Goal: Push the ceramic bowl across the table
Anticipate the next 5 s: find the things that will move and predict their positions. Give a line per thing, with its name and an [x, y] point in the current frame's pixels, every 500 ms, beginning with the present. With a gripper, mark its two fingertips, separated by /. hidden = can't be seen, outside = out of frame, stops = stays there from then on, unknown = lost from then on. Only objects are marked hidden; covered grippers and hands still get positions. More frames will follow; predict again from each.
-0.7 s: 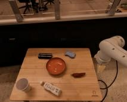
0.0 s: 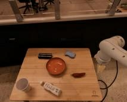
robot's right gripper: [98, 73]/[94, 59] [98, 73]/[94, 59] [98, 73]/[94, 59] [94, 72]/[90, 58] [91, 72]/[87, 58] [88, 71]/[84, 58] [85, 71]/[80, 58] [81, 71]/[76, 59] [79, 72]/[74, 60] [78, 73]/[73, 60] [76, 73]/[71, 61]

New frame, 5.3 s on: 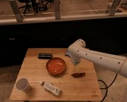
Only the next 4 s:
orange ceramic bowl: [56, 66] [56, 66] [56, 66] [56, 66] [56, 66] [55, 66] [54, 66] [54, 66] [53, 66]
robot's right gripper: [75, 72]/[71, 62] [74, 72]/[71, 63] [72, 69]/[71, 67] [70, 70]/[69, 69] [68, 70]/[68, 69] [65, 70]/[65, 70] [65, 71]/[64, 70] [64, 71]/[63, 71] [63, 72]/[62, 71]

